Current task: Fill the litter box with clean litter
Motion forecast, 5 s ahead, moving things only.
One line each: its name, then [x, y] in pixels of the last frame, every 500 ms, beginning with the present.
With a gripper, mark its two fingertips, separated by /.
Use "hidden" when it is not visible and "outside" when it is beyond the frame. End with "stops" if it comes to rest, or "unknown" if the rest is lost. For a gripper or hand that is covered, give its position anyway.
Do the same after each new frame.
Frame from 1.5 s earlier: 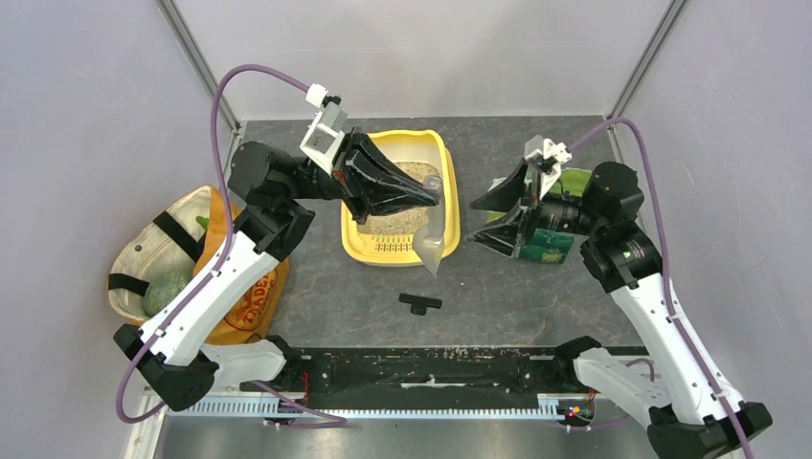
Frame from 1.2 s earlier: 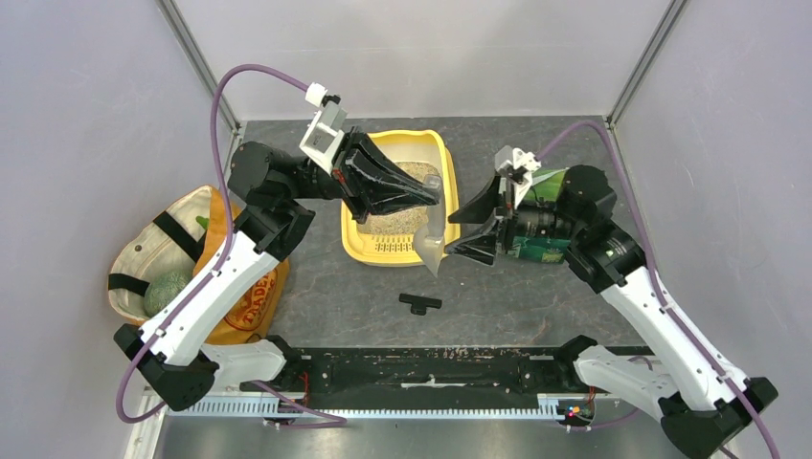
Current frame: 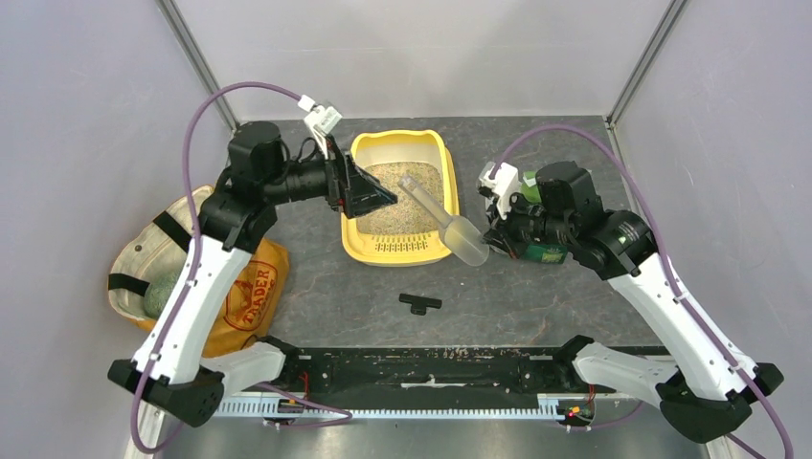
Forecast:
clear plastic scoop: [448, 224] [454, 237] [460, 250] [461, 255] [461, 256] [461, 257] [453, 210] [453, 177] [475, 185] [493, 202] [506, 210]
green litter bag: [538, 217] [538, 217] [538, 217] [538, 217] [538, 217] [538, 217] [534, 219] [534, 218] [533, 219] [528, 226] [527, 239]
robot's left gripper: [381, 183]/[397, 196] [394, 216]/[407, 220] [415, 242]/[426, 243] [422, 240]/[429, 240] [428, 245]/[432, 244] [429, 246]/[432, 245] [422, 205]/[425, 204] [423, 173]/[427, 172] [448, 176]/[453, 175] [478, 192]/[484, 191] [488, 211]/[495, 211]
robot's right gripper: [480, 236]/[480, 236] [493, 247]/[493, 247] [493, 249]/[493, 249] [490, 251]/[490, 251] [486, 253]/[486, 253] [487, 252]/[487, 252] [502, 212]/[529, 184] [574, 188]/[608, 165] [555, 200]/[563, 187] [549, 206]/[549, 206] [550, 214]/[550, 214]

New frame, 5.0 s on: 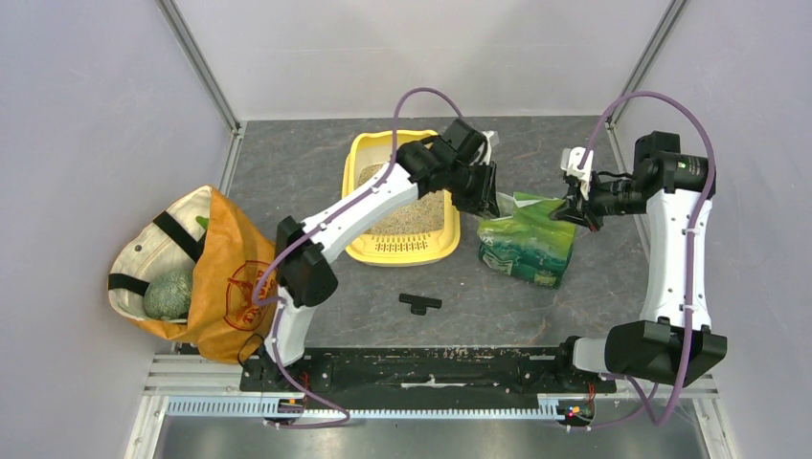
clear plastic scoop: [507, 210] hidden hidden hidden [497, 219] [470, 200] [445, 195] [433, 190] [411, 184] [386, 181] [383, 187]
green litter bag: [527, 240] [529, 244] [533, 248] [539, 255] [523, 238] [506, 223] [495, 219] stops
robot's left gripper: [489, 214]/[497, 215] [496, 225]/[503, 225] [514, 238]/[520, 238] [518, 255]/[522, 254] [488, 224]/[491, 222] [452, 203]/[455, 200] [427, 194]/[430, 190] [409, 191]/[411, 186] [385, 183]/[386, 178] [357, 177]/[358, 172] [358, 179]/[364, 178]
robot's right gripper: [549, 215]/[549, 215] [547, 220]/[547, 220] [538, 227]/[538, 227] [534, 228]/[534, 228] [535, 208]/[535, 208] [519, 189]/[519, 189] [506, 186]/[506, 186] [502, 186]/[502, 186] stops

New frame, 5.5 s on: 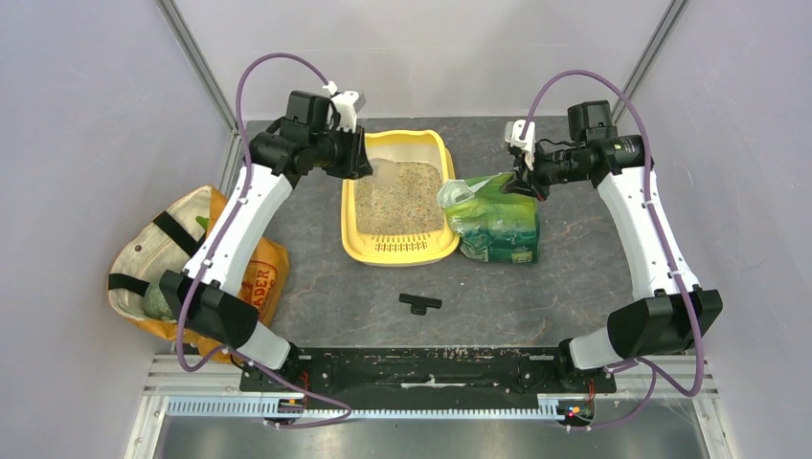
clear plastic scoop: [379, 171] [430, 176] [453, 190] hidden hidden hidden hidden [475, 199] [443, 191] [430, 188] [410, 181]
green litter bag: [492, 219] [492, 219] [495, 222] [500, 226] [505, 231] [522, 237] [525, 234] [510, 220] [491, 206] stops
robot's left gripper: [364, 169]/[371, 171] [406, 171]/[411, 172] [436, 183]/[443, 184] [468, 213]/[475, 214] [480, 226]/[487, 226] [504, 242]/[508, 240] [507, 227]/[509, 224] [462, 199]/[463, 195] [422, 191]/[424, 186] [401, 188]/[402, 183] [377, 182]/[377, 177]
robot's right gripper: [501, 188]/[501, 188] [501, 188]/[501, 188] [502, 191]/[502, 191] [513, 195]/[513, 195] [512, 198]/[512, 198] [511, 200]/[511, 200] [515, 193]/[515, 193] [507, 178]/[507, 178] [494, 168]/[494, 168] stops

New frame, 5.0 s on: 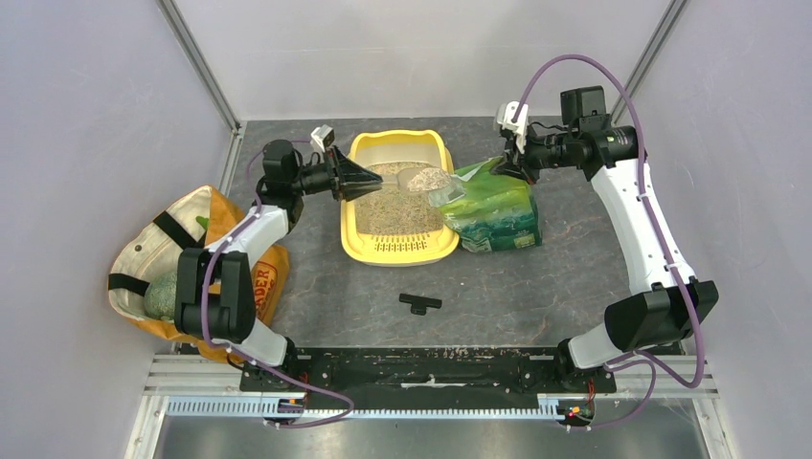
clear plastic scoop: [412, 181] [375, 170] [375, 165] [388, 166] [413, 172] [436, 185] hidden hidden hidden hidden hidden
green litter bag: [490, 207] [488, 207] [488, 207] [488, 208] [488, 210] [489, 211] [492, 222] [493, 225] [500, 232] [515, 242] [530, 246]
robot's left gripper: [380, 183]/[380, 178] [348, 176]/[349, 171] [358, 165]/[364, 163] [355, 176]/[362, 178] [389, 167]/[393, 169] [415, 178]/[420, 179] [449, 202]/[456, 202] [464, 216]/[471, 217] [477, 228]/[483, 227] [493, 242]/[498, 240] [514, 245]/[517, 241]
robot's right gripper: [490, 170]/[490, 170] [490, 169]/[490, 169] [489, 169]/[489, 169] [490, 171]/[490, 171] [491, 175]/[491, 175] [491, 175]/[491, 175] [494, 187]/[494, 187] [495, 192]/[495, 192] [495, 195]/[495, 195] stops

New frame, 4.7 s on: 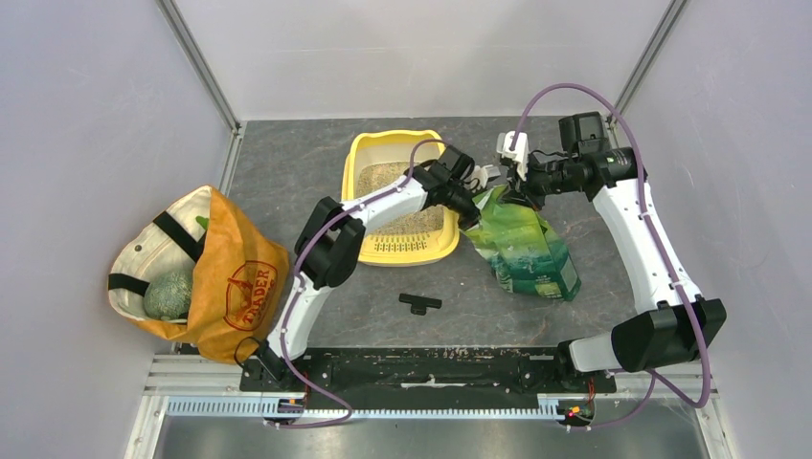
clear plastic scoop: hidden hidden hidden hidden [440, 187] [428, 186] [414, 183] [377, 178] [382, 197] hidden hidden
green litter bag: [523, 246] [535, 246] [521, 234] [506, 221] [493, 210] [493, 210] [492, 210] [492, 210] [496, 212] [498, 216] [500, 218]
robot's left gripper: [500, 245]/[505, 243] [518, 240]/[520, 236] [502, 227]/[504, 222] [448, 196]/[449, 191] [424, 189]/[425, 184] [402, 186]/[403, 181] [381, 185]/[381, 180] [353, 181]/[354, 176] [363, 191]/[369, 190] [358, 188]/[366, 191] [294, 161]/[302, 161]
robot's right gripper: [497, 198]/[497, 198] [499, 194]/[499, 194] [504, 183]/[504, 183] [492, 171]/[492, 171] [491, 171]/[491, 171] [490, 171]/[490, 171] [490, 171]/[490, 171] [490, 171]/[490, 171] [509, 170]/[509, 170] [515, 178]/[515, 178] [519, 181]/[519, 181]

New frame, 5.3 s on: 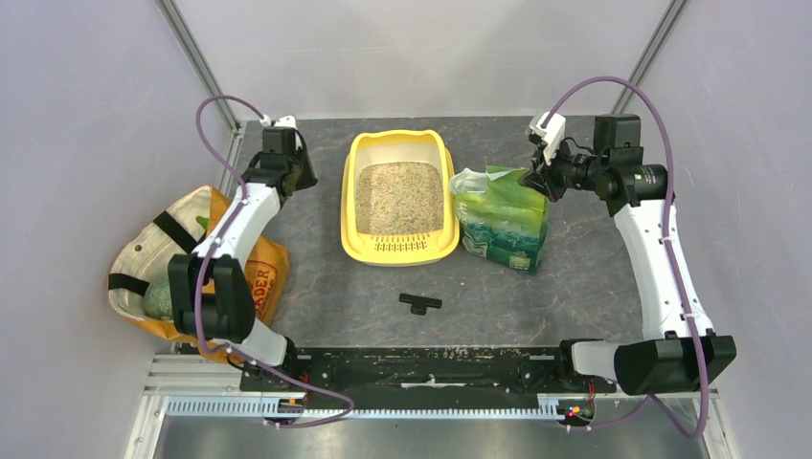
green litter bag: [501, 219] [502, 219] [508, 223] [513, 227] [518, 250] [514, 265] [511, 265] [503, 263] [504, 266] stops
robot's left gripper: [304, 178]/[311, 176] [317, 185]/[323, 182] [308, 219]/[324, 210] [299, 182]/[326, 173] [408, 184]/[419, 210] [470, 229]/[466, 260] [481, 250]/[481, 250] [471, 244]/[471, 244] [469, 245]/[469, 249] [469, 241]/[468, 248] [460, 237]/[459, 261]
robot's right gripper: [521, 180]/[521, 180] [524, 179]/[524, 179] [523, 180]/[523, 180] [533, 190]/[533, 190] [540, 223]/[540, 223] [538, 233]/[538, 233] [538, 233]/[538, 233] [531, 243]/[545, 207] [518, 212]/[534, 191] [510, 252]/[523, 231] [517, 264]/[525, 250]

